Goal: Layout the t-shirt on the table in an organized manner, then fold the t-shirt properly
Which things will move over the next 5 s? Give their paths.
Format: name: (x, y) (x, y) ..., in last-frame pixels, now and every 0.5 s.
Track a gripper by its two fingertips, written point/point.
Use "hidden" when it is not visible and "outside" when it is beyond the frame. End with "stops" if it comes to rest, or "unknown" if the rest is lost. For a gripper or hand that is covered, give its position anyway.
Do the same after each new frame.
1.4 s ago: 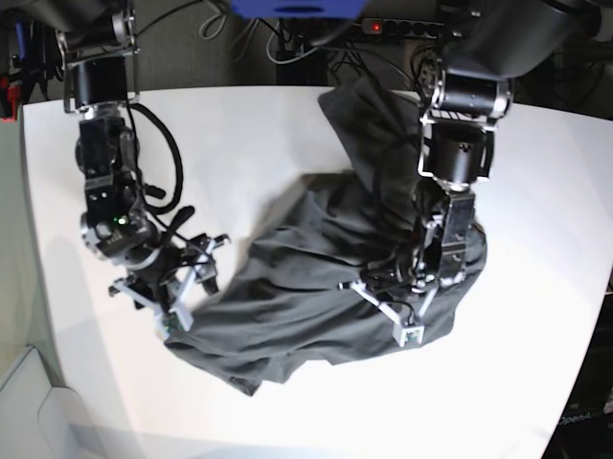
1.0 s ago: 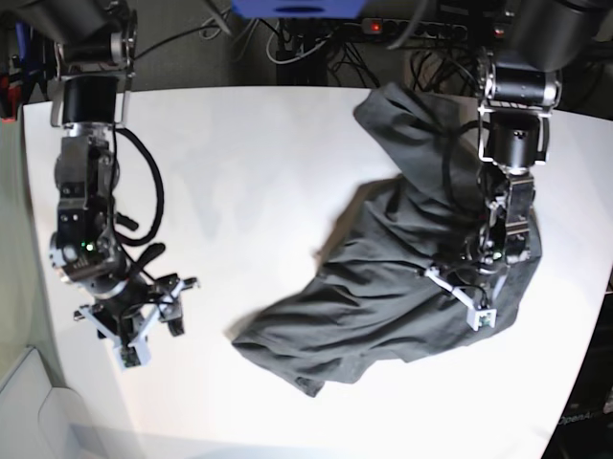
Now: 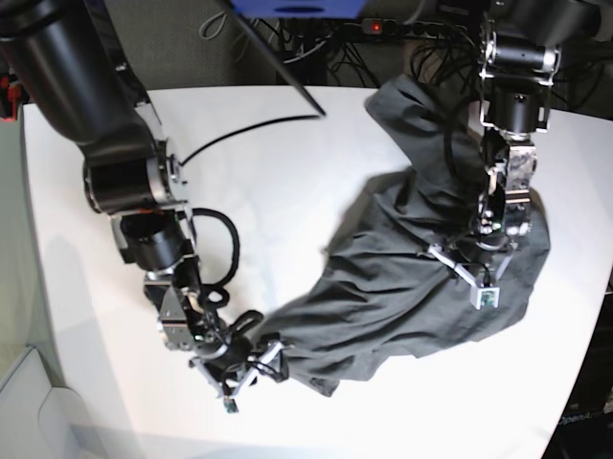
dark grey t-shirt: (425, 252) (425, 252) (425, 252) (425, 252) (433, 243) (442, 233) (461, 225) (470, 221) (460, 228) (456, 222) (462, 216)
robot's left gripper: (451, 260)/(451, 260) (451, 258)/(451, 258) (451, 258)/(451, 258) (451, 256)/(451, 256) (449, 246)/(449, 246) (463, 229)/(463, 229) (490, 229)/(490, 229) (516, 273)/(515, 273) (438, 254)/(438, 254) (422, 235)/(421, 235) (438, 214)/(438, 214)
robot's right gripper: (285, 374)/(258, 378) (283, 324)/(257, 328) (308, 328)/(282, 336) (349, 295)/(324, 305) (358, 271)/(334, 283) (373, 262)/(349, 276) (357, 282)/(332, 302) (302, 293)/(276, 309) (296, 326)/(270, 340) (325, 341)/(299, 357) (346, 301)/(322, 319)

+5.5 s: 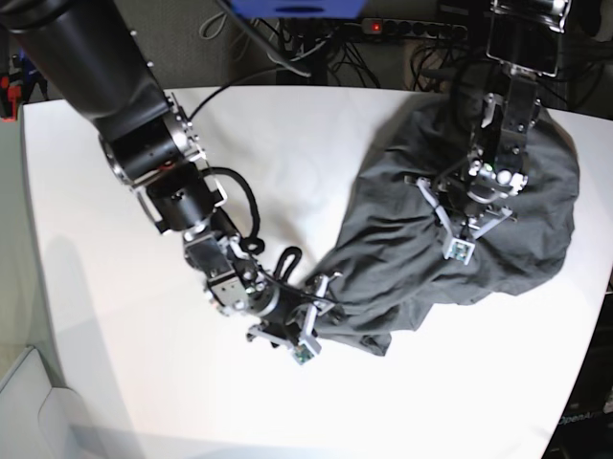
dark grey t-shirt: (462, 216) (462, 216) (462, 216) (469, 218) (476, 220) (475, 216) (473, 212) (473, 212) (474, 212) (475, 212) (462, 217)
robot's left gripper: (438, 214)/(438, 214) (438, 214)/(438, 214) (438, 214)/(438, 214) (442, 217)/(442, 217) (478, 222)/(478, 222) (463, 277)/(462, 277) (520, 226)/(520, 226) (519, 206)/(519, 206) (519, 205)/(519, 205) (511, 207)/(511, 207) (468, 227)/(467, 227)
robot's right gripper: (342, 313)/(318, 330) (337, 321)/(312, 335) (333, 297)/(312, 308) (282, 316)/(280, 317) (232, 332)/(231, 332) (240, 316)/(235, 317) (318, 285)/(296, 296) (339, 247)/(304, 266) (327, 283)/(292, 293) (364, 285)/(329, 296) (353, 267)/(319, 278)

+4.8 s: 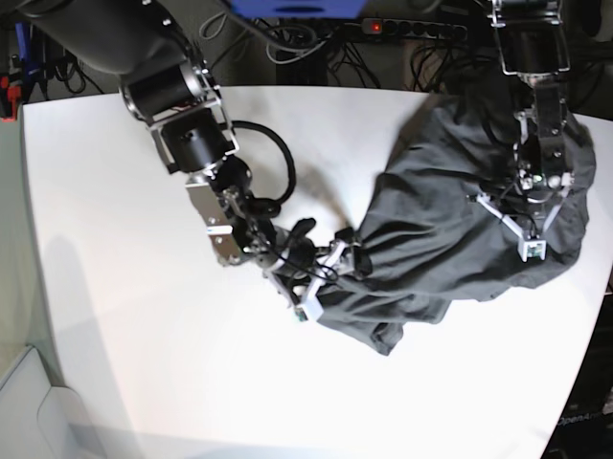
dark grey t-shirt: (476, 212) (434, 227) (414, 232) (423, 220) (433, 208) (446, 195) (450, 196) (446, 196) (443, 195) (440, 195) (433, 196)
robot's left gripper: (498, 212)/(498, 212) (414, 245)/(414, 245) (413, 245)/(412, 245) (409, 235)/(408, 235) (504, 216)/(503, 216) (518, 198)/(517, 198) (519, 198)/(518, 198) (519, 196)/(519, 196) (519, 199)/(519, 199) (493, 202)/(493, 202) (469, 205)/(469, 205)
robot's right gripper: (367, 267)/(333, 278) (306, 268)/(272, 281) (319, 269)/(310, 271) (364, 333)/(361, 335) (390, 315)/(387, 318) (485, 243)/(483, 247) (500, 198)/(488, 226) (494, 223)/(479, 253) (434, 278)/(412, 301) (439, 267)/(417, 289) (443, 242)/(423, 265)

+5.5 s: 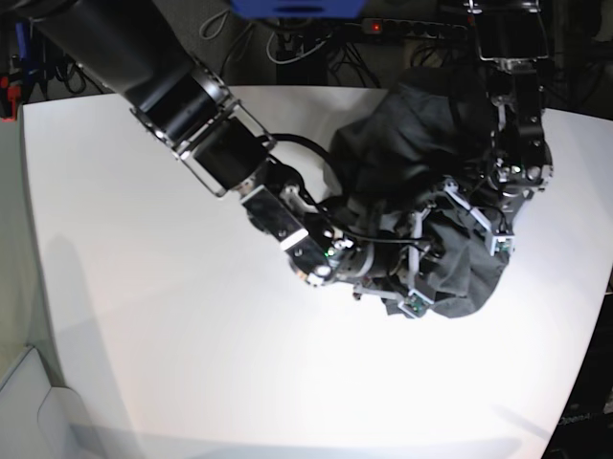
dark grey t-shirt: (427, 197) (425, 198) (422, 199) (418, 203) (414, 208) (397, 224) (372, 233) (381, 229) (395, 226) (393, 228) (400, 233)
robot's left gripper: (469, 205)/(468, 205) (470, 205)/(470, 205) (469, 205)/(469, 205) (468, 205)/(467, 205) (469, 205)/(469, 205) (469, 204)/(469, 204) (484, 210)/(484, 210) (534, 221)/(533, 221) (513, 283)/(512, 283) (425, 276)/(425, 276) (528, 280)/(527, 280)
robot's right gripper: (441, 247)/(428, 261) (403, 283)/(401, 284) (417, 271)/(389, 295) (411, 268)/(387, 284) (364, 317)/(362, 318) (242, 374)/(240, 375) (165, 428)/(163, 428) (183, 429)/(181, 429) (270, 370)/(268, 370) (257, 349)/(227, 366) (214, 296)/(185, 308)

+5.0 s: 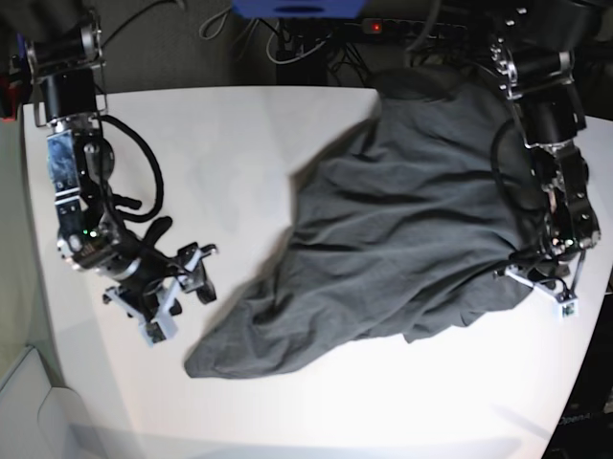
dark grey t-shirt: (400, 233) (400, 233) (400, 233) (408, 239) (417, 236) (426, 232) (432, 229) (426, 232) (421, 234) (421, 231) (423, 224)
robot's left gripper: (528, 280)/(527, 280) (439, 283)/(439, 283) (435, 264)/(435, 264) (436, 262)/(436, 262) (459, 254)/(459, 254) (483, 255)/(483, 255) (467, 258)/(467, 258) (421, 263)/(421, 263) (413, 257)/(412, 257) (453, 273)/(453, 273) (508, 247)/(508, 248)
robot's right gripper: (214, 296)/(185, 308) (256, 206)/(228, 216) (315, 165)/(290, 182) (354, 223)/(331, 238) (348, 271)/(343, 275) (303, 240)/(283, 250) (351, 245)/(331, 255) (386, 240)/(366, 251) (373, 249)/(371, 250) (346, 303)/(344, 304) (381, 321)/(379, 322)

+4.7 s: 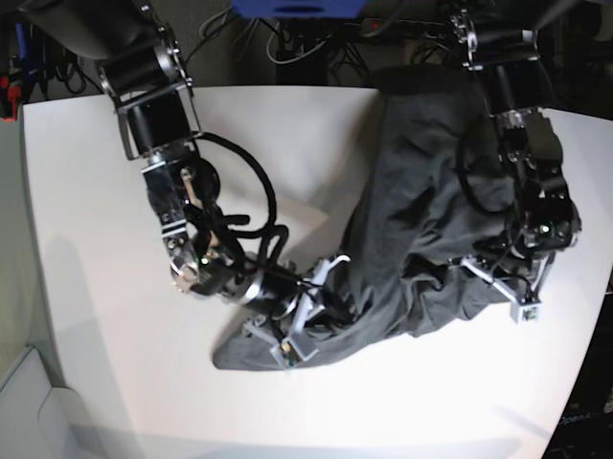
dark grey t-shirt: (421, 228) (424, 221) (427, 214) (408, 227) (399, 226) (393, 222) (388, 220) (388, 221) (413, 216) (450, 207) (451, 207)
robot's left gripper: (485, 276)/(484, 276) (525, 249)/(525, 249) (512, 222)/(512, 222) (520, 229)/(520, 229) (526, 238)/(526, 238) (530, 245)/(529, 245) (521, 297)/(521, 297) (355, 250)/(355, 249) (434, 223)/(434, 223) (465, 216)/(465, 215) (466, 216)/(466, 216)
robot's right gripper: (347, 318)/(345, 319) (423, 349)/(421, 351) (361, 400)/(360, 401) (223, 385)/(221, 386) (218, 252)/(216, 254) (280, 158)/(273, 165) (201, 209)/(189, 218) (177, 232)/(176, 233) (191, 253)/(190, 253) (320, 215)/(319, 216) (318, 224)/(309, 229)

